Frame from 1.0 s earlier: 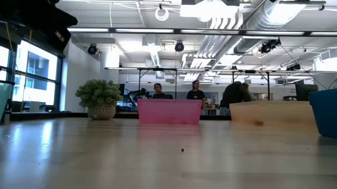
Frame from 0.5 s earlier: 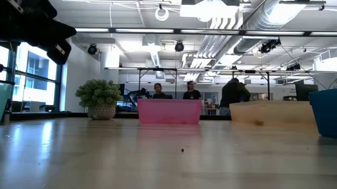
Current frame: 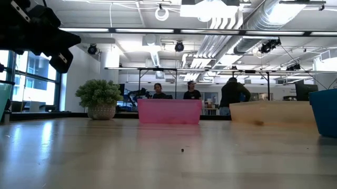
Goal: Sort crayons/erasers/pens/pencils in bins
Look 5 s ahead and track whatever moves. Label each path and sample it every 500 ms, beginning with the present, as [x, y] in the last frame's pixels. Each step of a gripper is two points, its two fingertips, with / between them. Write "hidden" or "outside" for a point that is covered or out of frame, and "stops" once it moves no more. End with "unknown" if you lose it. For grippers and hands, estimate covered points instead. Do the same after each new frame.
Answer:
robot's right gripper: outside outside [276, 9]/[275, 19] [271, 16]/[267, 26] [272, 29]/[266, 39] [261, 39]/[259, 45] [259, 45]/[258, 50] stops

